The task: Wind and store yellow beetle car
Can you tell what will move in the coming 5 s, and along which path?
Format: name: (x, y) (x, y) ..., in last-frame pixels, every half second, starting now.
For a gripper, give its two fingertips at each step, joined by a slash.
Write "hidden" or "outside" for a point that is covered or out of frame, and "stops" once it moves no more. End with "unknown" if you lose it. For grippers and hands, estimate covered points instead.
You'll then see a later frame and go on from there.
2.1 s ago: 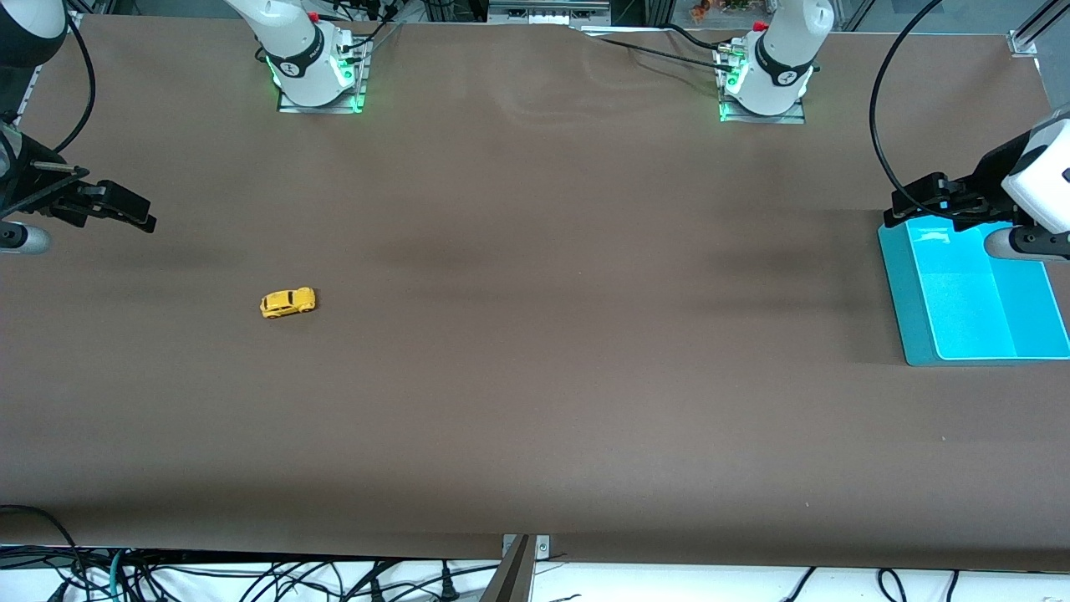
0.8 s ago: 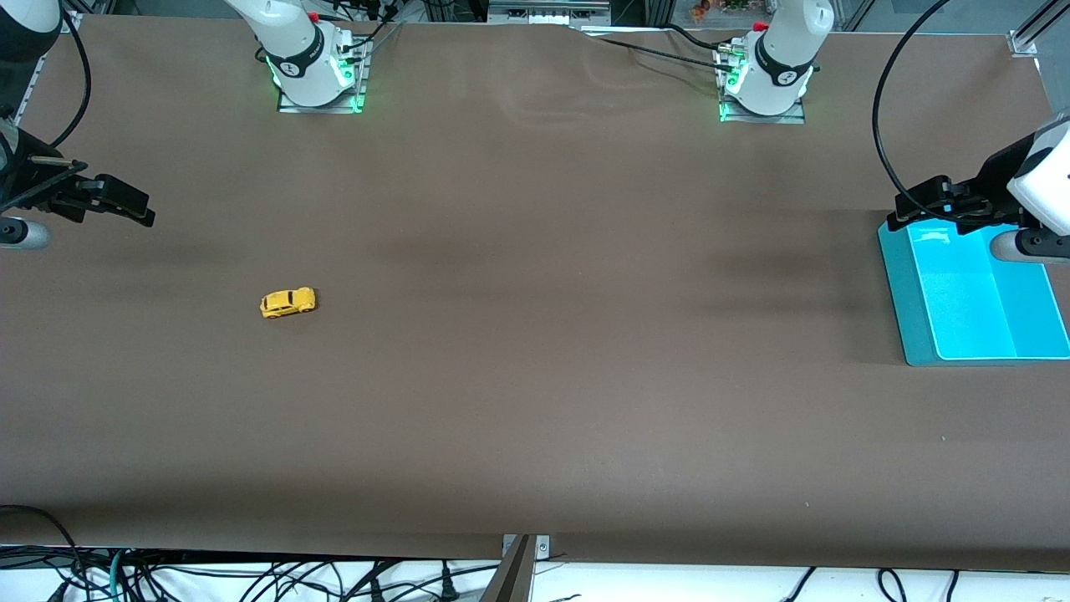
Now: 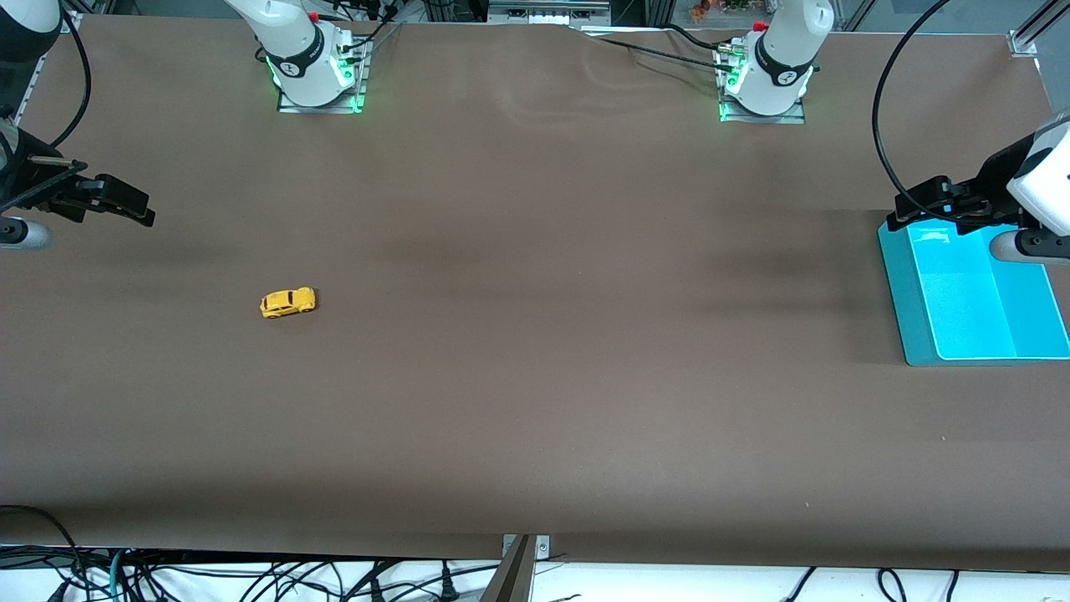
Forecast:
robot's left gripper: (891, 223)/(953, 227) (890, 223)/(953, 227) (890, 223)/(953, 227) (889, 223)/(952, 227) (886, 223)/(949, 228) (875, 230)/(937, 235) (869, 222)/(928, 247) (845, 214)/(891, 252) (844, 227)/(875, 277) (838, 235)/(862, 286) (831, 237)/(852, 290)
robot's right gripper: (86, 216)/(148, 220) (86, 216)/(148, 219) (87, 216)/(150, 220) (110, 228)/(171, 211) (176, 296)/(213, 254) (232, 331)/(249, 286) (266, 316)/(275, 274) (274, 314)/(281, 276) (280, 317)/(285, 284) (284, 314)/(286, 291) (284, 313)/(286, 294)

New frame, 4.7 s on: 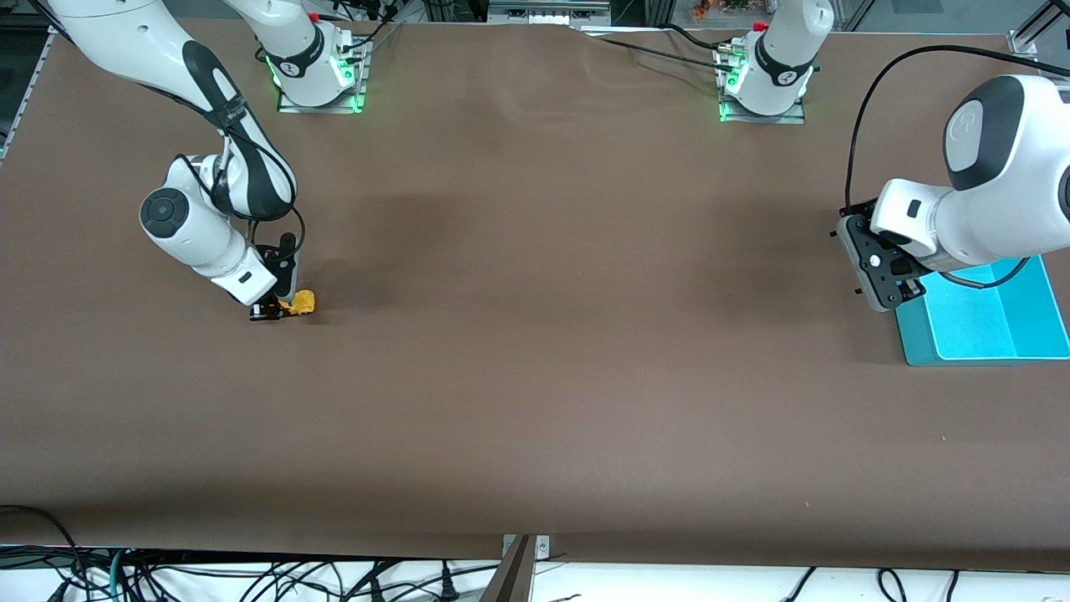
yellow beetle toy car: (289, 303) (294, 304) (287, 304) (269, 304) (251, 304) (242, 305) (236, 307) (246, 304) (354, 274) (462, 244) (610, 197)
robot's left gripper: (837, 235)/(859, 287) (830, 240)/(850, 292) (827, 241)/(846, 294) (817, 244)/(835, 296) stops
robot's right gripper: (284, 313)/(286, 293) (284, 313)/(287, 294) (292, 313)/(296, 294) (284, 313)/(288, 294) (251, 314)/(255, 295) (212, 312)/(217, 293) (203, 311)/(207, 292) (228, 326)/(232, 301) (225, 334)/(230, 299) (228, 330)/(234, 295) (201, 336)/(215, 294)

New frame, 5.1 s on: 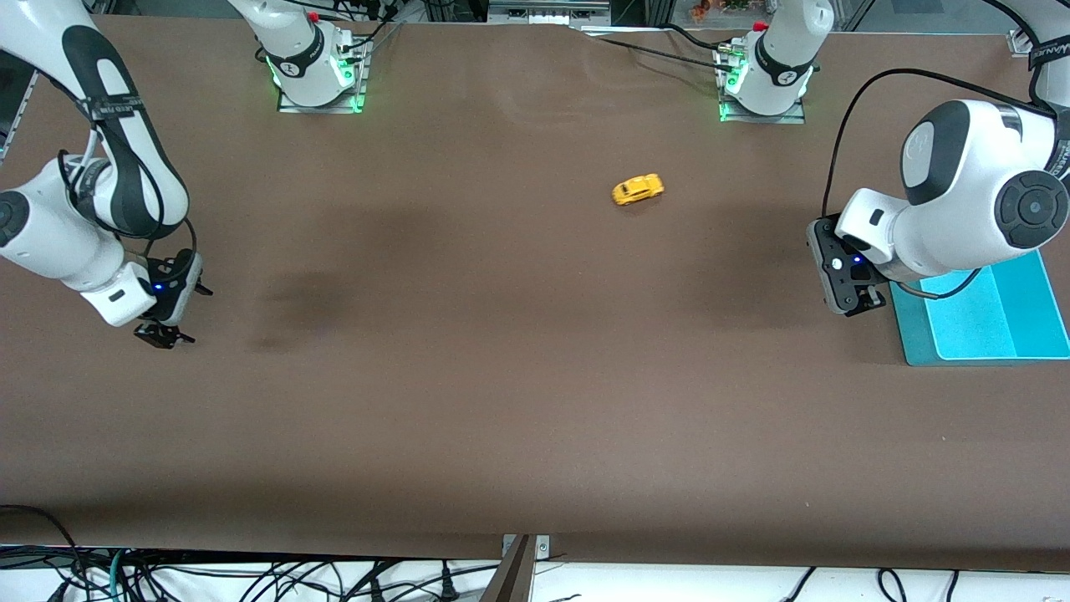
yellow beetle toy car: (637, 189) (704, 169) (710, 167) (714, 166) (714, 166) (714, 166) (714, 166) hidden (714, 166) stops
robot's left gripper: (813, 245)/(828, 297) (816, 240)/(831, 290) (809, 223)/(823, 271) (786, 200)/(797, 246) (770, 196)/(779, 240) (756, 195)/(764, 238) (747, 188)/(753, 230) (716, 172)/(721, 214) (709, 159)/(715, 199) (710, 147)/(719, 187) (710, 141)/(720, 179)
robot's right gripper: (191, 338)/(207, 295) (160, 321)/(187, 277) (132, 289)/(174, 251) (127, 256)/(181, 229) (125, 224)/(184, 209) (135, 218)/(192, 209) (143, 207)/(198, 204) (151, 207)/(206, 205) (160, 209)/(214, 206) stops

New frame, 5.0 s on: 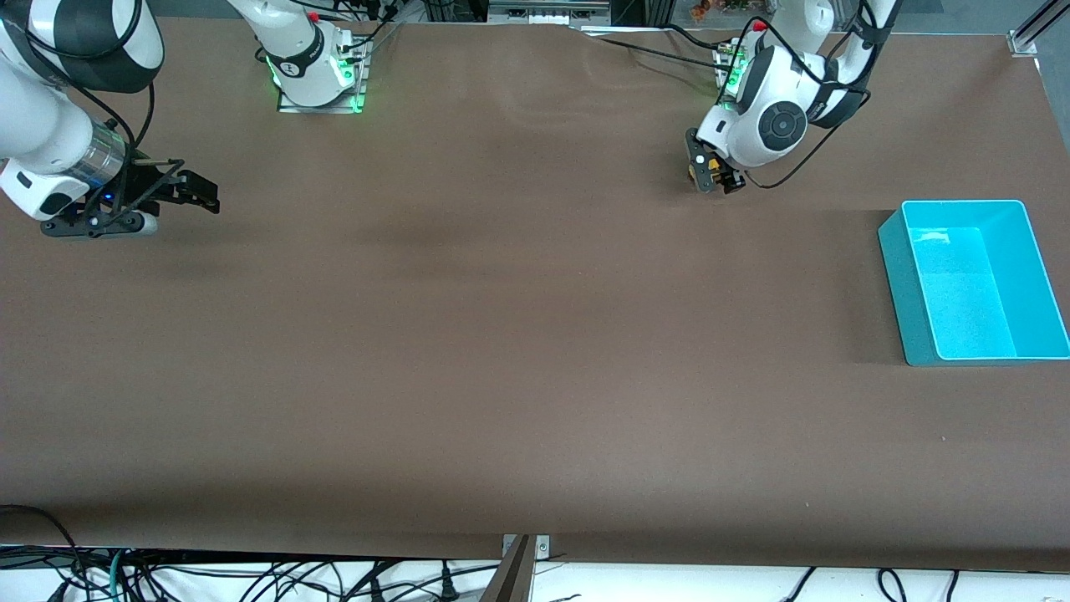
yellow beetle toy car: (714, 166) (714, 166) (714, 166) (714, 166) (714, 166) (714, 166) (714, 167) (717, 170) (736, 186) (816, 209) (933, 227)
robot's left gripper: (710, 140)/(720, 179) (704, 141)/(714, 179) (699, 140)/(709, 178) (702, 141)/(713, 178) (711, 145)/(723, 183) (713, 147)/(725, 184) (714, 157)/(720, 177) (715, 159)/(721, 177) (735, 173)/(739, 192) (819, 196)/(822, 218) (943, 213)/(945, 236)
robot's right gripper: (159, 211)/(214, 208) (154, 215)/(209, 212) (155, 217)/(210, 214) (155, 217)/(210, 214) (155, 217)/(210, 214) (155, 217)/(210, 214) (155, 217)/(210, 214) (155, 217)/(210, 214) (149, 223)/(205, 218) (115, 239)/(173, 236) (110, 240)/(169, 237)

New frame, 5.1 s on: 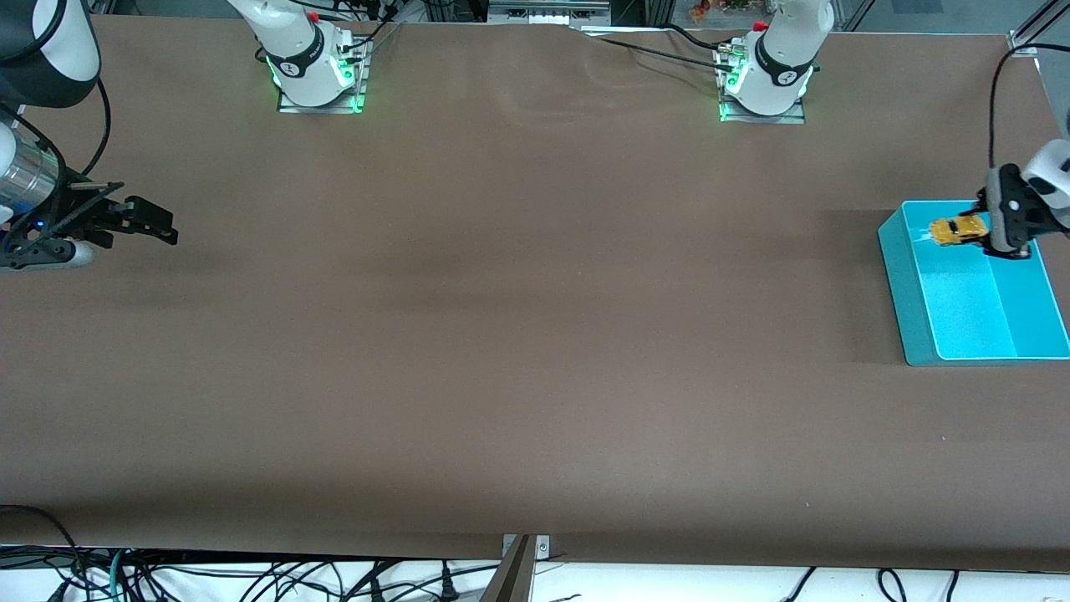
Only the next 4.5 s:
yellow beetle toy car: (960, 231) (980, 266) (973, 287) (959, 295) stops
robot's left gripper: (962, 218)/(965, 241) (991, 253)/(994, 276) (980, 278)/(983, 299) (959, 284)/(961, 305) (983, 267)/(990, 311) (972, 246)/(993, 292) (918, 222)/(961, 260) (866, 213)/(925, 227) (908, 218)/(970, 217) (884, 208)/(946, 209)
robot's right gripper: (114, 242)/(172, 238) (123, 244)/(182, 239) (127, 250)/(187, 244) (120, 251)/(180, 246) (105, 241)/(167, 237) (89, 236)/(154, 232) (89, 236)/(154, 232) (87, 236)/(153, 232) (79, 233)/(145, 227) (78, 231)/(144, 225)

